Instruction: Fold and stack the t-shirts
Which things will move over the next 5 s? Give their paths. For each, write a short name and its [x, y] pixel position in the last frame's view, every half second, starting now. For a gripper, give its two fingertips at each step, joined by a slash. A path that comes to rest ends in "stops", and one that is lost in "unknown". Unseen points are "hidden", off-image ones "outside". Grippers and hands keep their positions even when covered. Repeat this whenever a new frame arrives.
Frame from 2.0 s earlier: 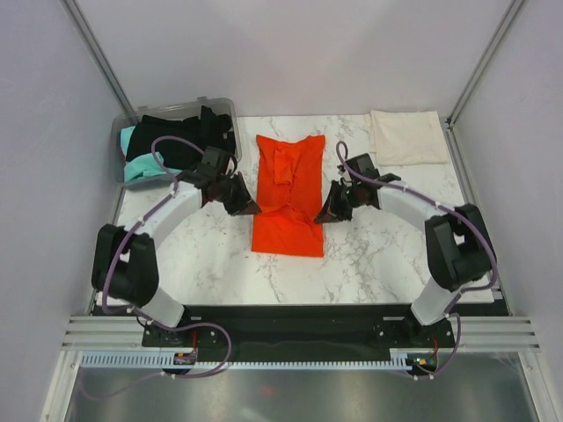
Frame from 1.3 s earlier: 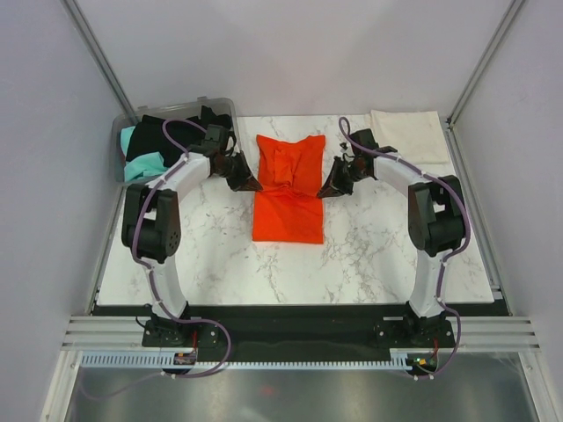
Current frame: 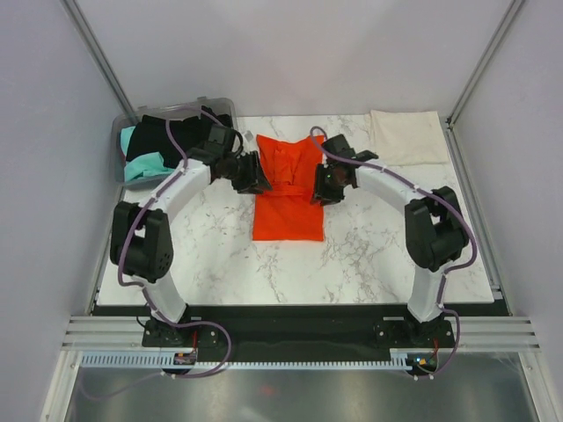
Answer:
orange t-shirt: [289, 189] [289, 189] [293, 180] [293, 180] [293, 180] [293, 191] [288, 216] stops
robot's left gripper: [263, 192]/[271, 189] [271, 210]/[278, 208] [271, 187]/[279, 185] [266, 159]/[275, 157] [279, 215]/[286, 213] [275, 228]/[282, 227] [260, 262]/[275, 260] [243, 291]/[256, 277] [252, 286]/[261, 269] [255, 282]/[260, 269] [256, 281]/[260, 267]
robot's right gripper: [313, 202]/[321, 204] [301, 201]/[309, 202] [307, 184]/[314, 185] [306, 159]/[314, 161] [316, 196]/[316, 196] [321, 227]/[321, 227] [336, 258]/[341, 260] [332, 276]/[338, 284] [330, 272]/[336, 281] [328, 267]/[334, 277] [326, 266]/[331, 275]

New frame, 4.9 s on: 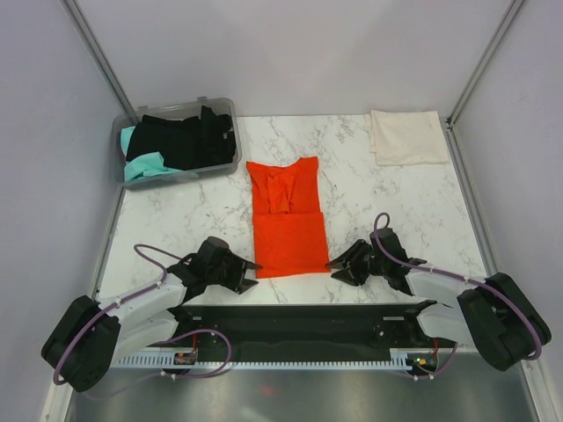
orange t-shirt: [288, 219] [288, 219] [289, 225] [290, 235] [288, 249] [287, 242] [285, 233] [284, 227] [285, 222] stops
robot's left gripper: [256, 281]/[260, 268] [256, 277]/[258, 270] [254, 277]/[254, 277] [254, 282]/[254, 282] [246, 290]/[246, 290] [238, 264]/[238, 264] [248, 204]/[248, 204] [250, 192]/[250, 192] [256, 189]/[256, 189] [246, 174]/[253, 170] [270, 192]/[273, 191]
robot's right gripper: [326, 266]/[332, 275] [324, 264]/[328, 272] [326, 273]/[326, 273] [329, 288]/[329, 288] [319, 301]/[319, 301] [317, 263]/[317, 263] [325, 217]/[325, 217] [319, 207]/[319, 207] [323, 202]/[323, 202] [336, 178]/[343, 182] [301, 203]/[301, 203]

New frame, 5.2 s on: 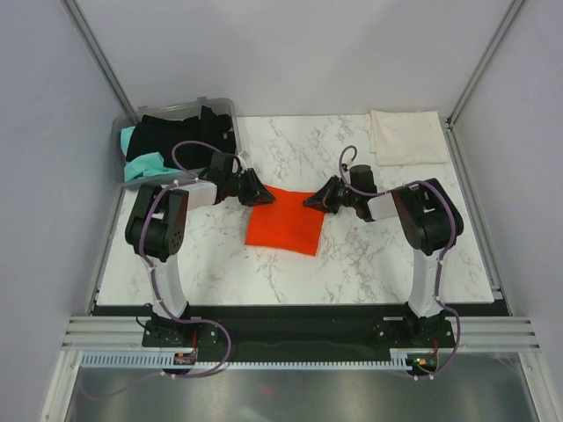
robot's left gripper: [272, 200]/[275, 199] [271, 195]/[274, 193] [261, 181]/[266, 179] [269, 230]/[274, 229] [261, 224]/[267, 223] [246, 213]/[253, 211] [260, 244]/[270, 238] [285, 281]/[298, 268] [297, 269]/[306, 253] [302, 259]/[309, 244] [305, 248]/[305, 248]
robot's right gripper: [305, 203]/[305, 204] [312, 200]/[313, 202] [324, 183]/[331, 187] [295, 246]/[298, 248] [308, 237]/[312, 240] [275, 233]/[278, 236] [298, 209]/[309, 213] [330, 242]/[345, 247] [339, 245]/[355, 249] [336, 231]/[354, 236] [335, 223]/[354, 231]

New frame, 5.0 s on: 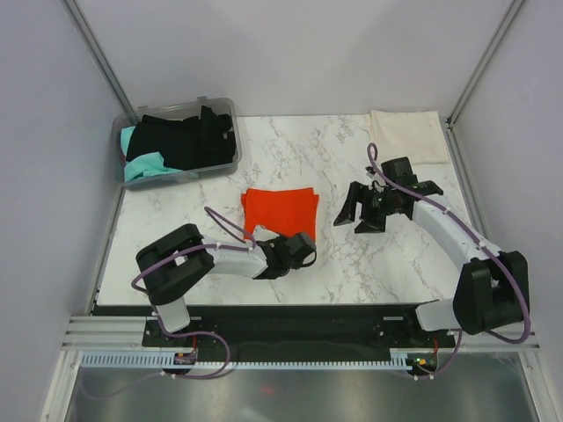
orange t-shirt: [280, 220] [276, 220] [278, 221] [277, 223] [286, 227] [338, 194] [377, 161] [389, 145] [391, 137] [396, 134] [402, 136]
robot's left gripper: [305, 248]/[305, 248] [294, 254]/[294, 254] [293, 247]/[293, 247] [288, 250]/[288, 250] [283, 265]/[287, 255] [253, 255]/[261, 250] [246, 249]/[255, 245] [248, 246]/[256, 242] [250, 244]/[258, 240] [250, 243]/[258, 240] [255, 239]/[264, 235]
robot's right gripper: [335, 223]/[354, 231] [321, 222]/[338, 230] [305, 222]/[320, 231] [296, 217]/[309, 229] [314, 219]/[314, 219] [363, 168]/[363, 168] [383, 132]/[383, 132] [395, 120]/[395, 120] [398, 109]/[398, 109] [409, 103]/[409, 103] [416, 109]/[416, 109]

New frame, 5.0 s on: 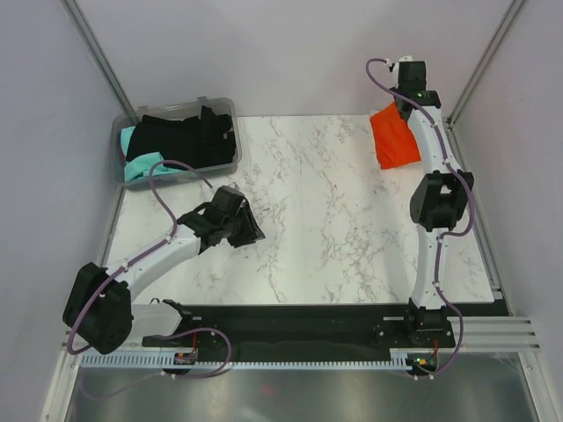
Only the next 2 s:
orange t-shirt: [402, 136] [409, 139] stops
robot's left gripper: [255, 239]/[263, 236] [261, 233]/[270, 230] [254, 242]/[264, 237] [248, 276]/[252, 268] [260, 271]/[259, 264]
robot's right gripper: [415, 109]/[415, 109] [419, 120]/[444, 114] [374, 107]/[404, 98] [340, 198]/[366, 201] [354, 251]/[368, 265]

